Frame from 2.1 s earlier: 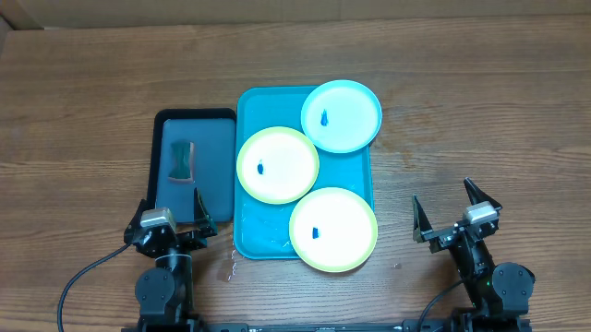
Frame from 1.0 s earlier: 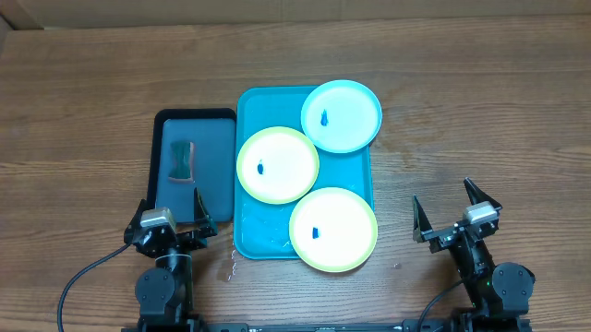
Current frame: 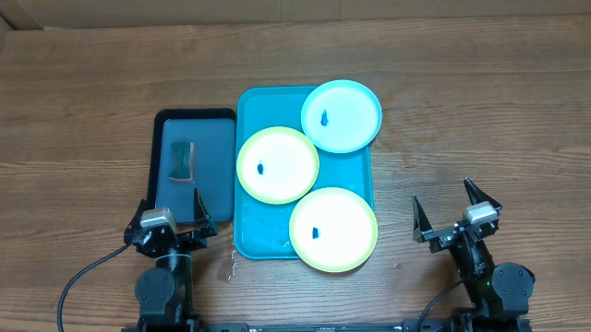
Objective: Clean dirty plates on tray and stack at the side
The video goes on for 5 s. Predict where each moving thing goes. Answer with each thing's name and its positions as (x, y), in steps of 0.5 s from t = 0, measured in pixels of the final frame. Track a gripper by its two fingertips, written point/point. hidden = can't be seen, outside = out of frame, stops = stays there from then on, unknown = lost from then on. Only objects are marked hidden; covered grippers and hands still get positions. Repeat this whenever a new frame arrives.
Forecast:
robot's left gripper: (146, 201)/(195, 190) (146, 201)/(195, 190) (146, 201)/(195, 190) (146, 201)/(195, 190) (146, 201)/(195, 190) (149, 200)/(197, 191) (149, 201)/(198, 192) (126, 189)/(185, 181) (150, 166)/(193, 160) (181, 161)/(185, 160) (182, 157)/(185, 157)

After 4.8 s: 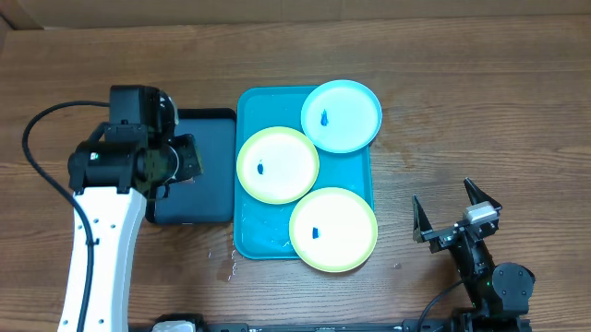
robot's left gripper: (187, 161)/(187, 161) (172, 156)/(175, 154) (171, 164)/(176, 162) (170, 164)/(170, 164) (166, 171)/(180, 165) (156, 181)/(202, 163) (167, 176)/(213, 161) (181, 170)/(228, 157) (175, 173)/(224, 160) (195, 176)/(196, 175) (197, 176)/(198, 176)
robot's right gripper: (414, 196)/(463, 180) (414, 196)/(463, 180) (414, 196)/(463, 180) (414, 196)/(463, 180) (414, 196)/(463, 180) (415, 194)/(466, 178) (409, 202)/(455, 183) (433, 178)/(484, 165) (415, 145)/(457, 146) (399, 142)/(406, 143) (336, 152)/(352, 152)

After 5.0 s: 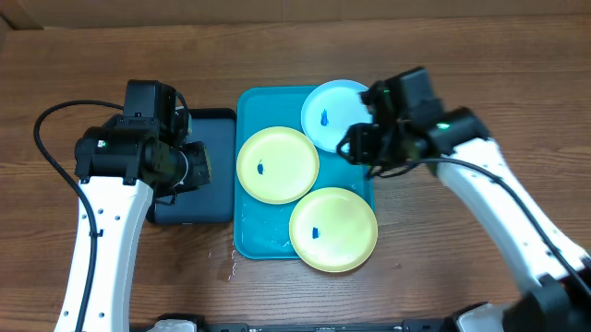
robot's left gripper: (197, 176)/(198, 176) (196, 177)/(198, 177) (194, 177)/(198, 176) (192, 177)/(198, 176) (192, 177)/(199, 176) (192, 178)/(199, 176) (192, 178)/(199, 176) (191, 178)/(199, 176) (189, 178)/(197, 176) (188, 177)/(196, 175) (175, 172)/(195, 167)
robot's right gripper: (336, 152)/(352, 152) (317, 159)/(334, 158) (314, 153)/(331, 152) (308, 157)/(325, 156) (317, 165)/(331, 165) (313, 165)/(323, 165) (316, 167)/(321, 167) stops

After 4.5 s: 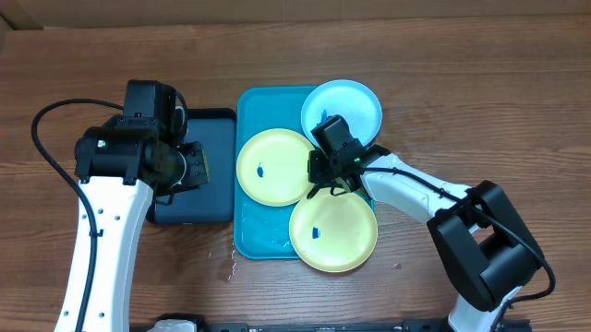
green and pink sponge: hidden hidden hidden (182, 161) (182, 161) (182, 161) (187, 162) (186, 138) (208, 147) (211, 154) (212, 168)
robot's left gripper: (188, 177)/(196, 175) (175, 172)/(195, 167) (168, 165)/(188, 160) (173, 164)/(187, 160) (174, 162)/(187, 159) (178, 166)/(188, 164) (190, 165)/(190, 165) (184, 142)/(185, 141) (208, 149)/(208, 149) (212, 153)/(212, 153) (208, 167)/(220, 167)

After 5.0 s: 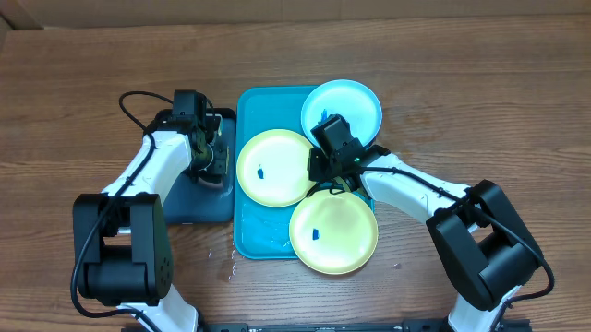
green and pink sponge: (212, 168) (212, 169) (212, 170) (210, 169) (204, 160) (199, 151) (199, 151) (199, 151) (195, 140) (233, 138) (271, 144)
robot's left gripper: (208, 167)/(220, 167) (210, 167)/(218, 168) (210, 169)/(212, 169) (207, 172)/(207, 172) (196, 153)/(196, 153) (196, 153)/(196, 153) (196, 153)/(196, 153) (196, 153)/(196, 153) (192, 146)/(192, 146) (247, 132)/(247, 132) (268, 147)/(268, 147)

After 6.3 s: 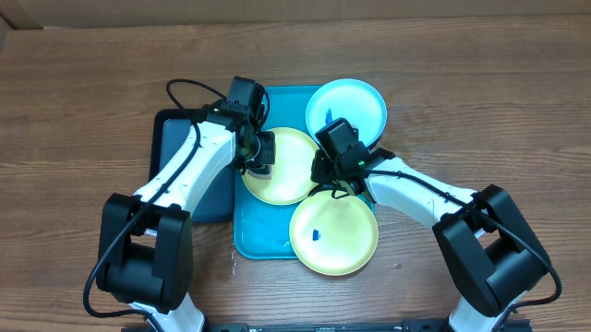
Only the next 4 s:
green and pink sponge: (261, 160) (259, 161) (260, 169) (266, 167) (269, 157) (271, 152) (271, 151) (267, 155) (262, 163)
robot's left gripper: (261, 159)/(261, 159) (257, 160)/(257, 160) (259, 170)/(260, 170) (274, 171)/(274, 171) (275, 147)/(276, 147) (267, 169)/(268, 169) (283, 167)/(283, 167) (268, 152)/(269, 152) (261, 165)/(261, 165)

